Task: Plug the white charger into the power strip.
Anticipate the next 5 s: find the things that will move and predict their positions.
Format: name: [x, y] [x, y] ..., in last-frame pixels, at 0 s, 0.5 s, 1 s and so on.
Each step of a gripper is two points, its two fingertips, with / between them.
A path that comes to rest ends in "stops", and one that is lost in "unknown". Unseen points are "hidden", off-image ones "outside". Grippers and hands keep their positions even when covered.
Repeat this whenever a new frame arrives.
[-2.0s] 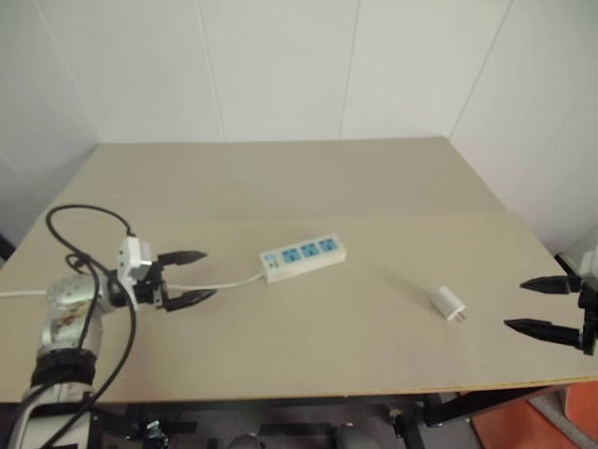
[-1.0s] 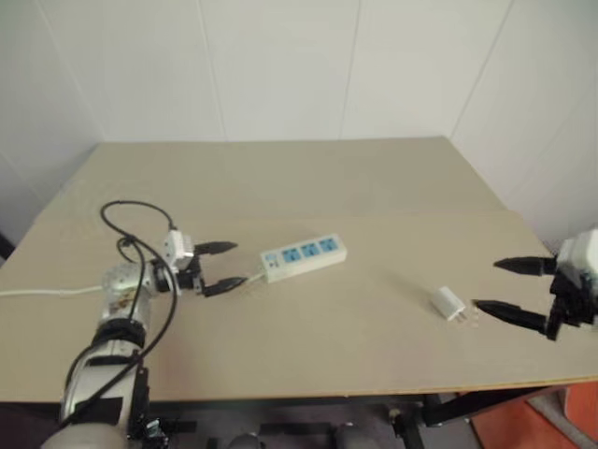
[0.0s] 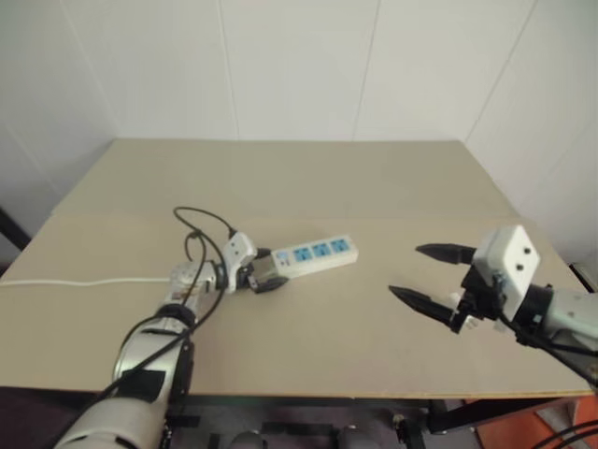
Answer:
white power strip: [314, 257] [322, 262] [329, 285] [328, 288] [326, 288] [326, 288] [326, 288] [326, 289] [327, 290] [330, 297] [335, 317]
left gripper: [275, 251]/[289, 279] [281, 260]/[295, 286] [285, 281]/[299, 311] [283, 282]/[300, 314] [279, 269]/[291, 302] [286, 271]/[296, 306] [288, 271]/[298, 306] [289, 273]/[299, 307] [291, 276]/[300, 307] [293, 283]/[300, 314] [299, 294]/[297, 329]
right gripper: [415, 248]/[388, 286] [401, 258]/[374, 293] [395, 271]/[368, 304] [395, 274]/[369, 307] [397, 276]/[371, 309] [404, 277]/[376, 309] [406, 276]/[377, 307] [407, 274]/[377, 305] [407, 273]/[377, 302] [410, 268]/[381, 297] [454, 267]/[428, 288]

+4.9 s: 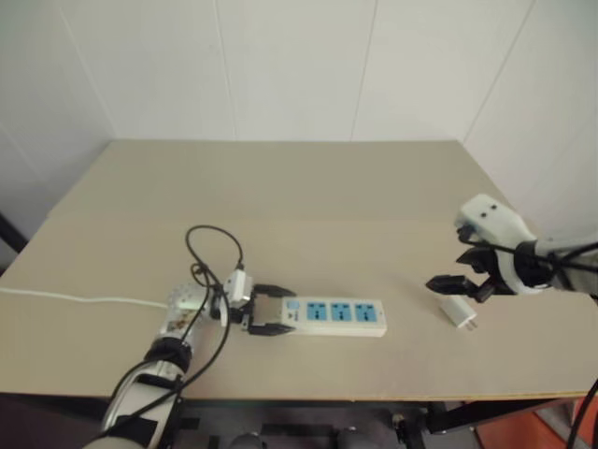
white charger: [458, 311] [464, 312] [463, 312] [462, 311] [447, 276] [379, 249] [324, 266] [303, 297] [306, 296] [310, 296] [312, 298]
right gripper: [455, 261]/[425, 285] [448, 291]/[440, 300] [447, 295]/[440, 304] [453, 296]/[443, 305] [436, 262]/[424, 272] [379, 234]/[367, 247] [327, 249]/[318, 265] [303, 281]/[298, 297] [306, 280]/[301, 297] [310, 280]/[304, 297] [313, 283]/[307, 300]

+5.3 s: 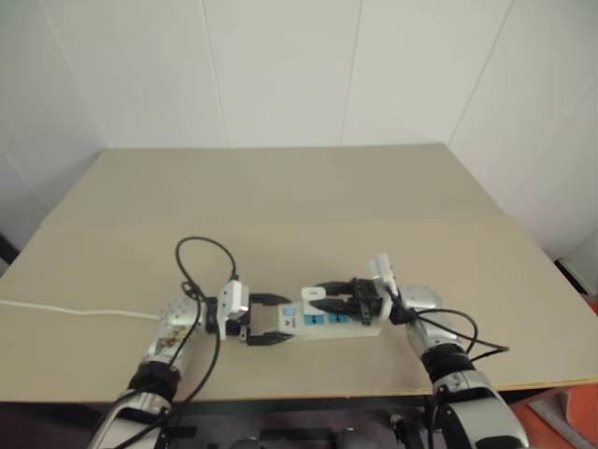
left gripper: [292, 300]/[294, 335] [291, 302]/[294, 336] [288, 303]/[291, 337] [282, 302]/[285, 336] [271, 288]/[274, 325] [260, 273]/[262, 314] [215, 295]/[211, 340] [209, 291]/[207, 334] [218, 282]/[216, 324] [225, 276]/[220, 314] [236, 272]/[228, 308]
right gripper: [314, 286]/[308, 303] [314, 288]/[308, 305] [311, 289]/[306, 306] [312, 287]/[306, 306] [333, 275]/[330, 303] [355, 263]/[353, 300] [425, 254]/[429, 297] [440, 284]/[444, 326] [436, 291]/[437, 334] [426, 287]/[425, 330] [422, 276]/[418, 318]

